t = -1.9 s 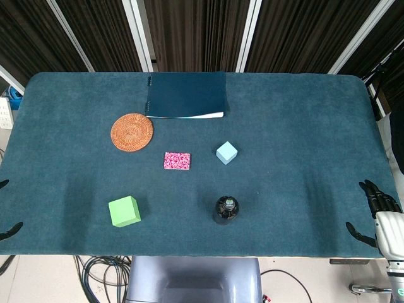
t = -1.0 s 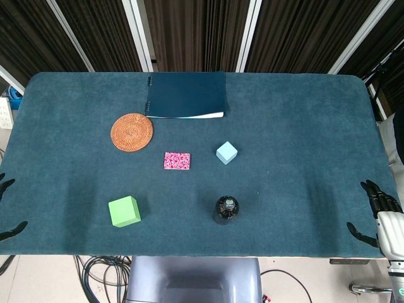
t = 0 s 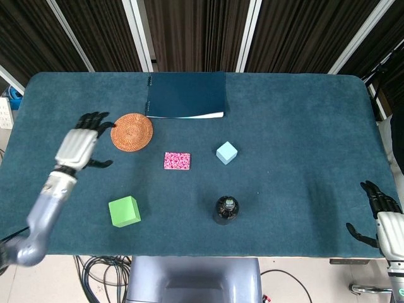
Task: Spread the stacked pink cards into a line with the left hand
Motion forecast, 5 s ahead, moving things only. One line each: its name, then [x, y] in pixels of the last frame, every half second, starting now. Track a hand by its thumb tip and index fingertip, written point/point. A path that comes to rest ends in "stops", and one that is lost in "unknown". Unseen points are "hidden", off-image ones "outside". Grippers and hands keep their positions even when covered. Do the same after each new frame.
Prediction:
left hand: [112, 162]/[116, 125] [161, 164]/[168, 134] [172, 167]/[178, 140] [175, 172]/[180, 148] [175, 172]/[180, 150] [175, 173]/[181, 151] [177, 172]/[181, 151] [177, 172]/[181, 151] [177, 172]/[181, 151] [176, 173]/[181, 152] [170, 177]/[175, 156]

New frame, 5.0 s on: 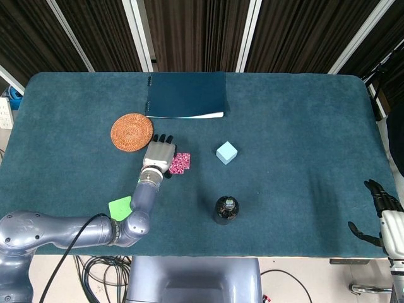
pink patterned card: [171, 165] [164, 176] [167, 183] [169, 188] stops
left hand: [170, 177]/[175, 156] [162, 188]/[169, 166] [165, 195]/[172, 173] [167, 201]/[174, 179] [167, 202]/[174, 180] [166, 198]/[174, 175] [168, 177]/[172, 153] [175, 171]/[178, 148] [179, 172]/[181, 150] stops

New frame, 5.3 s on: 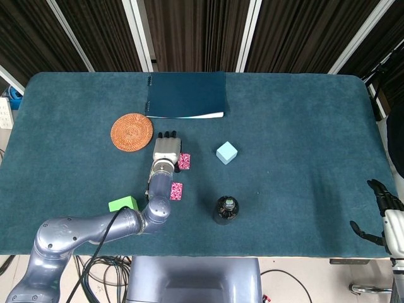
pink patterned card: [177, 161] [177, 161] [177, 161] [177, 160] [177, 160] [177, 156] [177, 151] [180, 141] stops
left hand: [179, 172]/[181, 151] [178, 172]/[180, 151] [177, 171]/[179, 151] [176, 171]/[178, 150] [177, 170]/[179, 150] [177, 167]/[179, 147] [177, 162]/[179, 142] [181, 151]/[182, 132] [182, 150]/[183, 130] [184, 149]/[186, 124] [173, 143]/[177, 113]

